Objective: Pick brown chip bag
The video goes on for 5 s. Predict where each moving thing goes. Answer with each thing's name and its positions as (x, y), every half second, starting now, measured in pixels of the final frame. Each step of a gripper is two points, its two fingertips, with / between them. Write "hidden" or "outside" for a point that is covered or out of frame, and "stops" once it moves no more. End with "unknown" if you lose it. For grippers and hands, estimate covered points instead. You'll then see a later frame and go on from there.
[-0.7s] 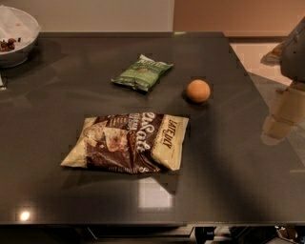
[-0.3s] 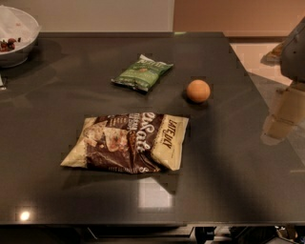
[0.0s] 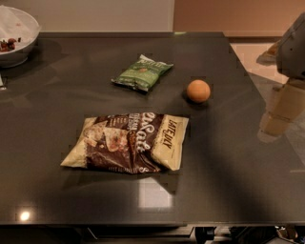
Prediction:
brown chip bag: (131, 142) (131, 142) (131, 142) (131, 142) (131, 142) (131, 143) (131, 143) (137, 137) (144, 130) (150, 119) (154, 100)
robot gripper: (265, 139)/(259, 61) (235, 135)/(229, 64) (199, 138)/(194, 68) (162, 146)/(157, 77) (142, 161)/(135, 92) (130, 169)/(123, 106) (126, 166)/(120, 114) (130, 150)/(126, 114) (134, 133)/(132, 113) (138, 115)/(137, 106) (142, 94)/(140, 85)

